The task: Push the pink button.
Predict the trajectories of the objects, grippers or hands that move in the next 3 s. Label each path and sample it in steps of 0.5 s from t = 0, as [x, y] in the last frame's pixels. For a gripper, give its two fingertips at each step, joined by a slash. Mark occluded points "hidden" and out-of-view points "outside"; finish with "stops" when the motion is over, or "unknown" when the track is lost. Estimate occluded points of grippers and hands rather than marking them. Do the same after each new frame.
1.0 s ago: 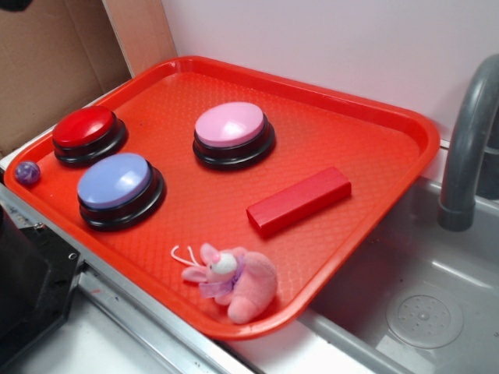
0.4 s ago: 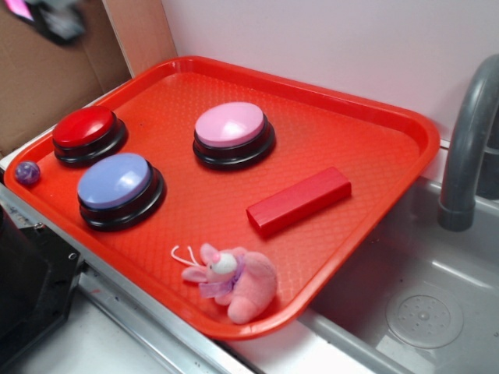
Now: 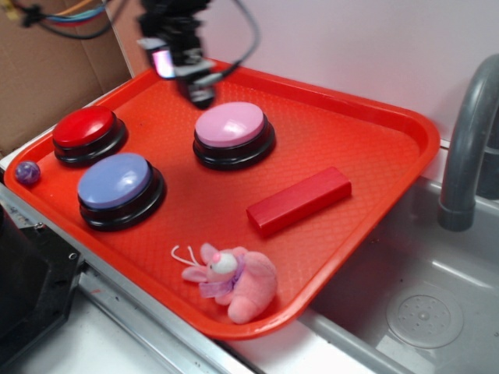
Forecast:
robot's right gripper: [173, 80]/[199, 102] [209, 99]/[249, 120] [228, 113]/[267, 136] [199, 80]/[233, 105] [184, 48]/[215, 73] [165, 27]/[197, 52] [153, 14]/[186, 38]

